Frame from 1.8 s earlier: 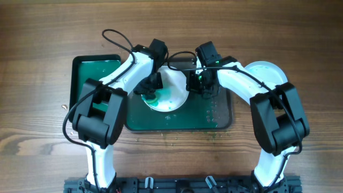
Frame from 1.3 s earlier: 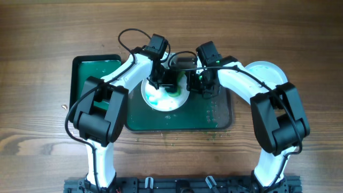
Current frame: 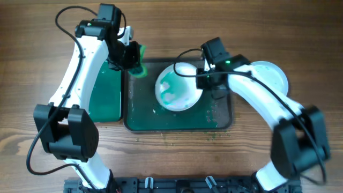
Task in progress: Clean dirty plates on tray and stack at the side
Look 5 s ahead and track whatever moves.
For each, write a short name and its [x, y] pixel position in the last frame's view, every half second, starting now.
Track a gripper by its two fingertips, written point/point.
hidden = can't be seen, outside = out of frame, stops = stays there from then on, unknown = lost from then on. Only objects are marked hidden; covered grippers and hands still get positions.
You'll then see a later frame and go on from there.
white plate: [179, 87] [198, 78] [205, 76] [213, 81] [242, 84] [261, 85] stops
green sponge: [139, 63] [139, 63] [139, 63] [139, 63] [139, 63] [139, 63] [117, 73] [96, 88] [97, 95] [99, 91] [99, 91]
robot's left gripper: [140, 64]/[140, 64] [140, 65]/[140, 65] [140, 65]/[140, 65] [140, 65]/[140, 65] [140, 65]/[140, 65] [140, 65]/[140, 65] [123, 76]/[123, 76] [99, 87]/[99, 87] [87, 89]/[112, 86] [78, 64]/[108, 61] [78, 64]/[108, 61]
robot's right gripper: [203, 82]/[203, 82] [217, 76]/[217, 76] [221, 70]/[222, 70] [218, 82]/[218, 82] [260, 74]/[260, 74] [289, 91]/[289, 91] [269, 79]/[287, 90] [258, 77]/[276, 86] [258, 81]/[277, 89] [265, 104]/[294, 112] [271, 102]/[303, 106]

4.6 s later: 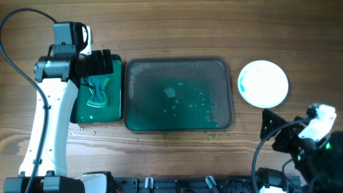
robot's left gripper: [78, 64]/[108, 61] [78, 64]/[108, 61] [78, 64]/[108, 61] [78, 64]/[108, 62] [78, 64]/[108, 62] [72, 77]/[105, 74] [81, 92]/[112, 92] [90, 99]/[118, 99] [93, 103]/[120, 102] stops
robot's right gripper: [265, 110]/[295, 116] [268, 97]/[302, 97] [245, 99]/[275, 94] [243, 100]/[271, 96] stops

